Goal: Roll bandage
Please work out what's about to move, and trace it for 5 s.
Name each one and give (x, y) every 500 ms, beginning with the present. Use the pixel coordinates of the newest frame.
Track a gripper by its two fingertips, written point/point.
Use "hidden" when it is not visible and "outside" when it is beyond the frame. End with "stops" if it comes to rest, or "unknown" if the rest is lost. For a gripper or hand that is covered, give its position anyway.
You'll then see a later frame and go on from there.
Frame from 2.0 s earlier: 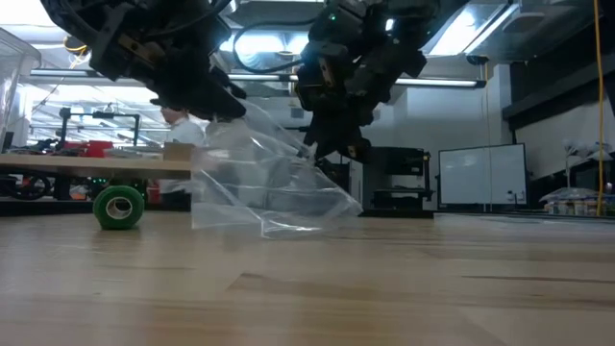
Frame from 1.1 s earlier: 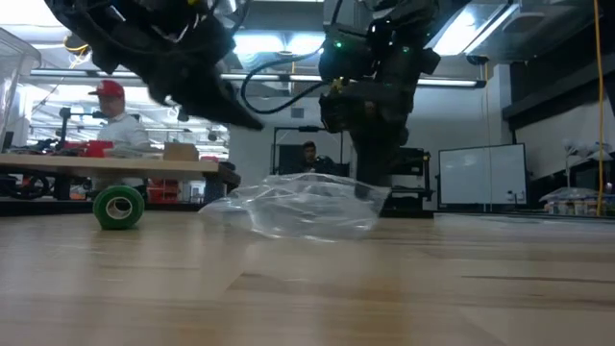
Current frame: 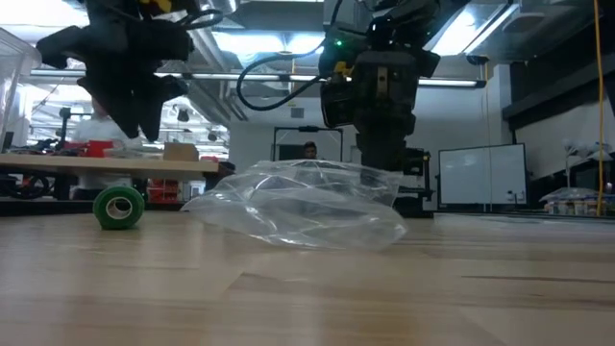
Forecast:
green bandage roll: (118, 208) (118, 208) (119, 208) (132, 208) (149, 209) (167, 210) (188, 210) (193, 210) (195, 210) (212, 206) (225, 166)
clear plastic bag: (303, 205) (309, 205) (324, 208) (330, 209) (335, 211) (338, 211) (339, 211) (339, 211) (339, 211) (341, 211) (342, 201)
robot's left gripper: (154, 140)/(137, 138) (141, 175)/(108, 178) (146, 199)/(111, 202) (155, 201)/(118, 206) (169, 193)/(136, 201) (178, 189)/(144, 197) (201, 185)/(168, 196) (224, 178)/(190, 192) (227, 198)/(193, 211) (224, 203)/(209, 210) (225, 166)/(213, 172)
robot's right gripper: (367, 181)/(367, 182) (375, 176)/(375, 176) (388, 173)/(388, 173) (389, 174)/(389, 174) (392, 175)/(392, 175) (394, 176)/(394, 176) (394, 176)/(394, 176) (394, 176)/(394, 176) (394, 176)/(394, 176) (394, 176)/(394, 176) (401, 167)/(401, 167)

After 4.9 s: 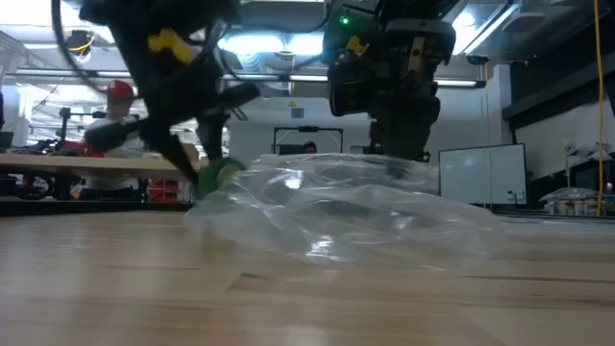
green bandage roll: (220, 183) (246, 99) (271, 77) (297, 54) (301, 54) (300, 60) (298, 68) (296, 77) (295, 78) (299, 73) (306, 73)
clear plastic bag: (343, 210) (337, 161) (327, 161) (316, 161) (308, 161) (300, 161) (293, 158) (307, 152) (358, 144) (347, 145) (346, 146)
robot's left gripper: (222, 179)/(208, 186) (241, 109)/(235, 111) (251, 82)/(250, 80) (297, 65)/(301, 59) (306, 66)/(310, 59) (306, 65)/(311, 58) (296, 89)/(300, 83) (294, 92)/(298, 87) (294, 94)/(299, 89) (304, 83)/(309, 76) (311, 78)/(316, 72)
robot's right gripper: (396, 175)/(396, 175) (382, 128)/(382, 128) (404, 129)/(404, 129) (373, 125)/(373, 125) (347, 119)/(347, 119) (335, 116)/(335, 116) (328, 114)/(328, 114) (325, 109)/(325, 109) (324, 96)/(324, 96) (310, 86)/(310, 86) (316, 83)/(316, 83)

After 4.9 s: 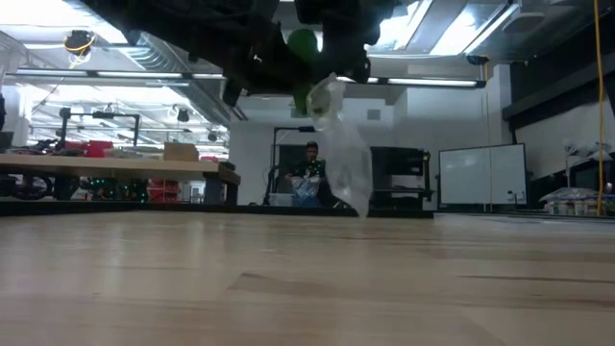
green bandage roll: (306, 73) (308, 73) (299, 94) (298, 110) (297, 125) (304, 127) (317, 120) (324, 115) (327, 98) (331, 87) (333, 84)
clear plastic bag: (341, 145) (363, 151) (372, 155) (363, 131) (353, 107) (348, 95) (344, 90) (341, 85) (337, 65) (338, 50) (345, 51)
robot's left gripper: (308, 85)/(313, 78) (308, 85)/(313, 80) (295, 107)/(298, 107) (293, 111)/(295, 113) (292, 135)/(293, 138) (300, 138)/(302, 138) (312, 134)/(315, 132) (322, 120)/(325, 117) (323, 115)/(326, 112) (329, 100)/(333, 97) (332, 94)/(336, 90)
robot's right gripper: (314, 82)/(314, 82) (341, 93)/(341, 93) (368, 97)/(368, 98) (352, 97)/(352, 97) (323, 78)/(323, 78) (313, 73)/(313, 73) (291, 69)/(291, 69) (289, 63)/(290, 71) (280, 24)/(283, 40) (283, 14)/(286, 32) (306, 29)/(308, 45)

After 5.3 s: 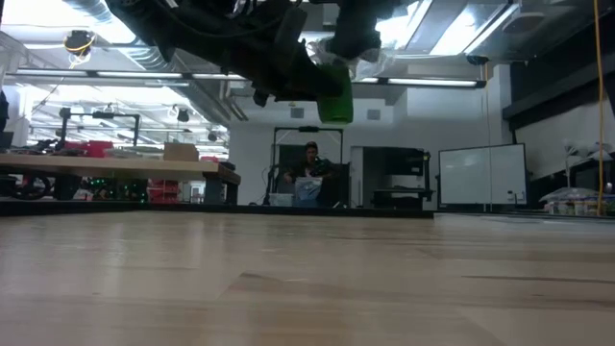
green bandage roll: (333, 84) (337, 74) (341, 65) (342, 63) (341, 64) (341, 55) (342, 37) (341, 27) hidden hidden hidden
clear plastic bag: (350, 54) (344, 45) (339, 37) (336, 37) (336, 40) (336, 31) (337, 17) (338, 8) (337, 5) (334, 4) (331, 2)
robot's left gripper: (333, 91)/(336, 88) (338, 79)/(342, 75) (344, 70)/(347, 64) (344, 64)/(347, 58) (343, 65)/(346, 59) (342, 67)/(345, 62) (345, 46)/(349, 39) (342, 37)/(346, 29) (342, 25)/(346, 17) outside outside
robot's right gripper: (335, 52)/(336, 65) (347, 77)/(348, 84) (358, 80)/(358, 87) (362, 98)/(362, 104) (360, 97)/(360, 103) (356, 86)/(360, 102) (360, 55)/(365, 77) (355, 26)/(363, 48) (360, 26)/(368, 48) (345, 11)/(353, 38) outside

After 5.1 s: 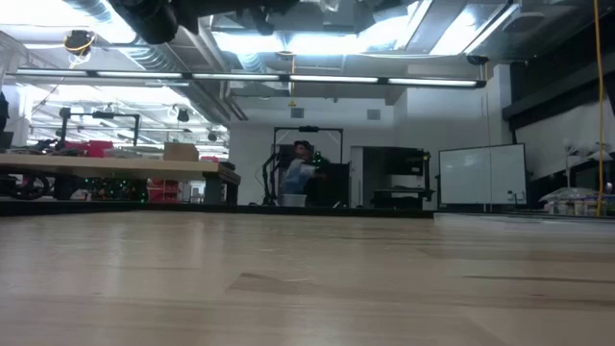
green bandage roll: hidden hidden hidden (326, 10) (289, 23) (246, 46) (202, 73) (187, 77) (199, 82) (223, 90) (246, 97)
clear plastic bag: (331, 2) (329, 3) (327, 5) (326, 17) (292, 32) (249, 53) (204, 75) (187, 82) (198, 89) (223, 99) (249, 109)
robot's left gripper: outside outside outside (336, 26)/(340, 18) (291, 32)/(294, 27) (233, 54)/(236, 50) (193, 84)/(195, 80) (180, 81)/(183, 73) (175, 114)/(176, 105) (219, 123)/(219, 112) (238, 110)/(238, 97)
robot's right gripper: outside outside outside outside outside/(433, 20) (452, 24)/(450, 56) (447, 58)/(442, 90) (398, 84)/(400, 112) (350, 58)/(360, 86) (325, 56)/(331, 86) (314, 32)/(316, 64)

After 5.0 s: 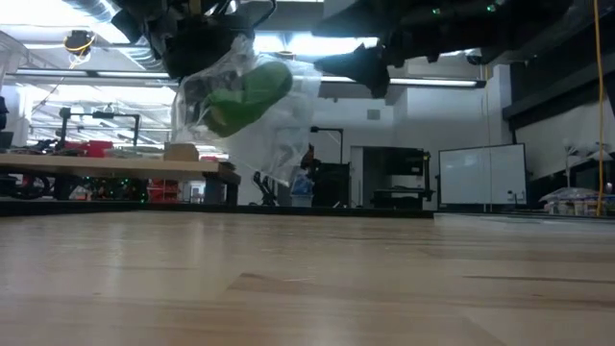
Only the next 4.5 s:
green bandage roll: (248, 98) (248, 97) (254, 93) (259, 90) (258, 90) (256, 91) (255, 91) (257, 90) (263, 96) (268, 103)
clear plastic bag: (251, 110) (252, 109) (256, 106) (259, 103) (258, 102) (257, 102) (257, 102) (259, 101) (265, 103) (270, 105)
robot's left gripper: (238, 110)/(238, 97) (238, 108)/(238, 95) (242, 106)/(242, 94) (254, 95)/(254, 82) (259, 94)/(258, 81) (242, 108)/(241, 96) (246, 104)/(245, 92) (249, 101)/(248, 89) (249, 102)/(248, 90) (260, 115)/(258, 98)
robot's right gripper: (312, 32)/(315, 65) (286, 34)/(290, 62) (282, 12)/(282, 43) (272, 40)/(273, 68) (267, 19)/(268, 50) (261, 8)/(263, 39) (252, 28)/(254, 56) (252, 38)/(254, 55) (253, 46)/(253, 47) (256, 53)/(256, 53)

